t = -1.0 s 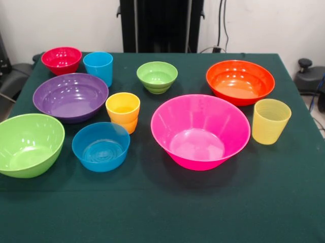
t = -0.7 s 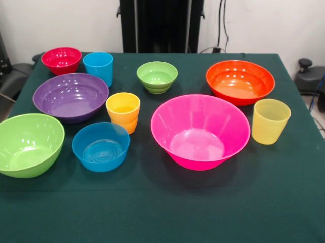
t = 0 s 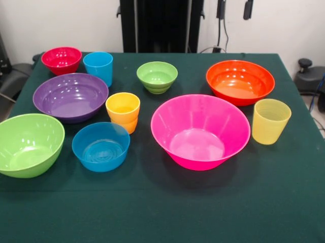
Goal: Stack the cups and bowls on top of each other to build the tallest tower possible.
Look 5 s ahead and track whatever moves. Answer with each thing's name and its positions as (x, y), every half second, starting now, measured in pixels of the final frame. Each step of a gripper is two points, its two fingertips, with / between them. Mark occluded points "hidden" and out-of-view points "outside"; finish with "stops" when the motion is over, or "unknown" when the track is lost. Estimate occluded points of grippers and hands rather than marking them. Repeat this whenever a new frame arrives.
gripper: (247, 18)/(227, 18) (243, 31)/(224, 30) (236, 36)/(218, 35) (209, 41)/(191, 39) (204, 45)/(186, 43) (200, 45)/(183, 42) (180, 43)/(163, 41) (166, 41)/(150, 38) (163, 39)/(147, 36) (158, 36)/(142, 33) (157, 36)/(141, 33)

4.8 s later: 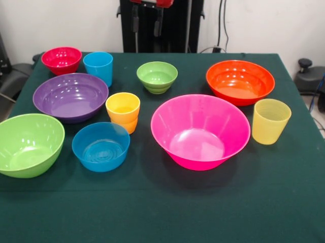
gripper: (157, 36)/(141, 33) (157, 35)/(141, 32) (151, 35)/(135, 32) (152, 34)/(136, 32) (152, 34)/(136, 31) (152, 34)/(136, 31) (155, 33)/(139, 30) (143, 20)/(128, 18) (116, 5)/(102, 2) (140, 21)/(124, 19) (141, 30)/(125, 29)

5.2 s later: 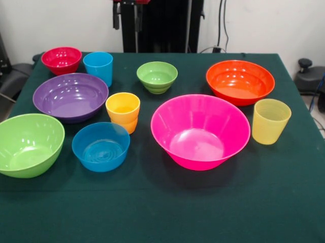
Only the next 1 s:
gripper: (139, 31)/(123, 29) (114, 12)/(98, 9) (120, 6)/(104, 3)

